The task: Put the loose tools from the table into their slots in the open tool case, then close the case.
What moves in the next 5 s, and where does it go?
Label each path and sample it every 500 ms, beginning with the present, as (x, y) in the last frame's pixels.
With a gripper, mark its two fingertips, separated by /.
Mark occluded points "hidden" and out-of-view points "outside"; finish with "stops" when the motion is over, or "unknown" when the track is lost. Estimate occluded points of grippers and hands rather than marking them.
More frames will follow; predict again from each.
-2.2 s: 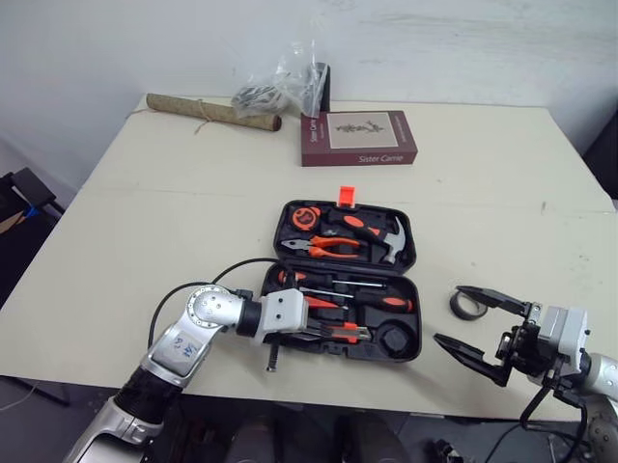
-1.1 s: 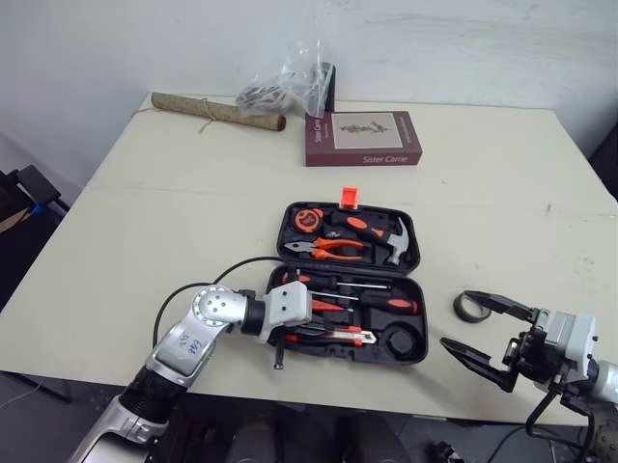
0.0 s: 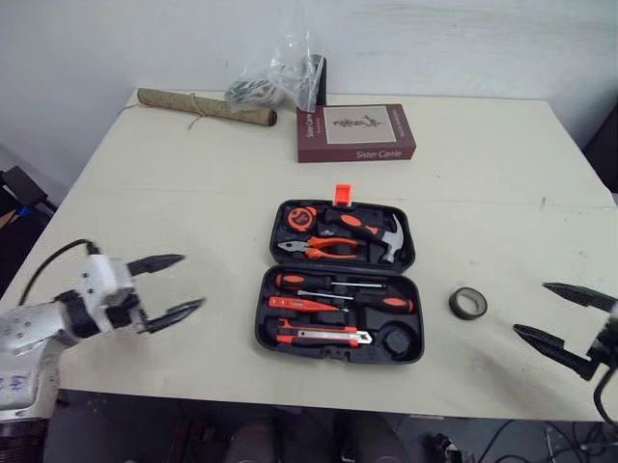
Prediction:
black tape roll: (467, 303) (466, 302) (474, 305) (422, 328) (403, 337) (404, 332) stops
left gripper: (186, 257)/(206, 299) (295, 262)/(299, 324) (305, 262)/(311, 328) (304, 270)/(309, 335) (307, 276)/(310, 341) (308, 277)/(314, 343) (307, 277)/(317, 344) (307, 279)/(317, 344) (307, 280)/(318, 344) (305, 278)/(315, 341) (300, 271)/(309, 334)
right gripper: (543, 284)/(513, 327) (464, 286)/(450, 323) (466, 300)/(461, 319) (420, 329)/(414, 352) (403, 339)/(398, 363) (404, 332)/(400, 355) (404, 327)/(402, 351) (406, 327)/(409, 356) (407, 327)/(416, 362) (402, 328)/(410, 358) (386, 330)/(386, 340)

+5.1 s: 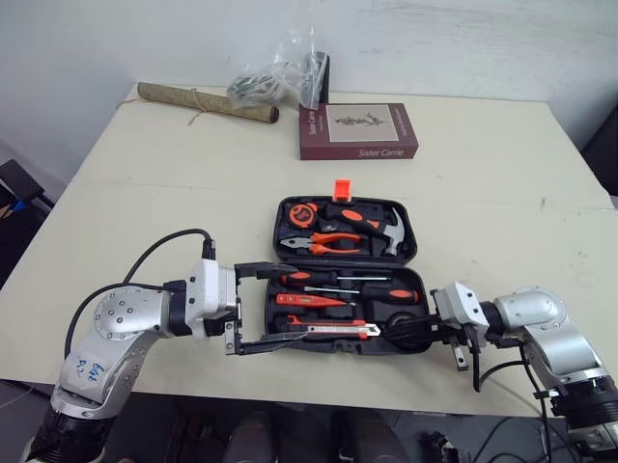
black tool case: (347, 275) (347, 276) (343, 274) (337, 288) (331, 303) (329, 305) (329, 305) (329, 302) (330, 282) (333, 254) (336, 286)
orange and black utility knife: (331, 330) (331, 330) (328, 329) (319, 344) (310, 360) (308, 363) (308, 363) (308, 361) (309, 345) (309, 316) (315, 315)
black tape roll: (406, 329) (406, 332) (403, 329) (397, 349) (390, 368) (389, 372) (389, 372) (389, 369) (387, 350) (384, 321) (388, 317)
left gripper: (299, 269)/(308, 333) (230, 247)/(243, 275) (267, 259)/(269, 262) (251, 266)/(255, 273) (234, 274)/(241, 283) (244, 269)/(249, 278) (261, 262)/(263, 269) (270, 255)/(270, 261) (263, 237)/(265, 242) (250, 215)/(259, 224) (230, 237)/(245, 261)
right gripper: (382, 331)/(381, 337) (417, 285)/(417, 290) (410, 265)/(410, 269) (411, 277)/(409, 283) (411, 288)/(407, 297) (404, 284)/(401, 293) (395, 276)/(394, 283) (392, 268)/(392, 274) (398, 249)/(397, 255) (411, 227)/(403, 236) (430, 264)/(409, 286)

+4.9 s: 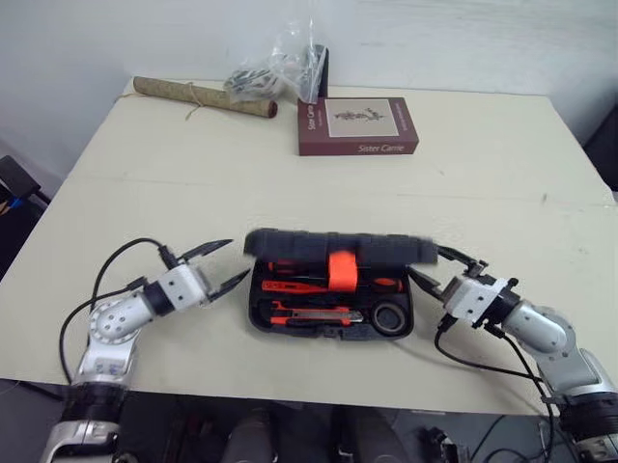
black tool case: (335, 284) (340, 294) (340, 289) (340, 284) (339, 281) (336, 284) (333, 286) (326, 281) (319, 278) (317, 276) (316, 272)
left gripper: (234, 240)/(251, 269) (217, 225)/(222, 231) (228, 226)/(232, 231) (240, 228)/(242, 232) (263, 235)/(265, 239) (304, 252)/(306, 257) (345, 269)/(347, 274) (340, 270)/(342, 274) (337, 271)/(339, 275) (305, 263)/(311, 274) (167, 240)/(197, 272)
right gripper: (431, 246)/(407, 268) (425, 339)/(421, 355) (422, 313)/(419, 325) (418, 288)/(417, 295) (411, 283)/(410, 287) (399, 308)/(398, 312) (387, 333)/(385, 338) (375, 310)/(373, 315) (364, 288)/(363, 292) (390, 266)/(383, 279) (516, 239)/(488, 283)

